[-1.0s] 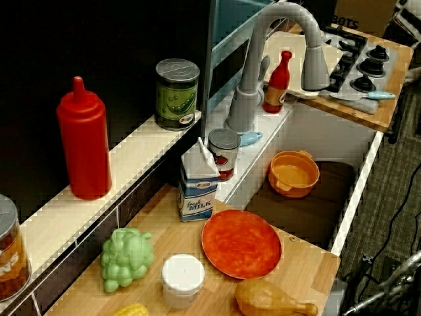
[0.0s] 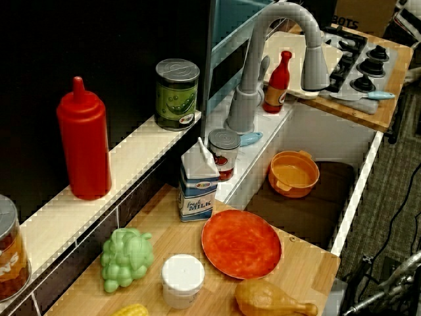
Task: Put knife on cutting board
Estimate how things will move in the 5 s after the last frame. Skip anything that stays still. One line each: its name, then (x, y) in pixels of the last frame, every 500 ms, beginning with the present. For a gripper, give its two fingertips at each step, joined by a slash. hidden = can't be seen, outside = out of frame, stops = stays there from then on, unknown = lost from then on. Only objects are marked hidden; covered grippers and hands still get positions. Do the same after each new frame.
toy knife with blue handle: (362, 95) (362, 95) (362, 95) (362, 95) (362, 95) (362, 95) (364, 96) (367, 96) (370, 96) (388, 84) (406, 72)
black robot gripper: outside outside (395, 97)/(393, 82) (388, 94)/(384, 78) (383, 97)/(379, 80) (380, 100)/(376, 85) (378, 103)/(374, 89) (378, 103)/(376, 93) (378, 103)/(378, 96) (392, 91)/(392, 84) (407, 79)/(407, 73)

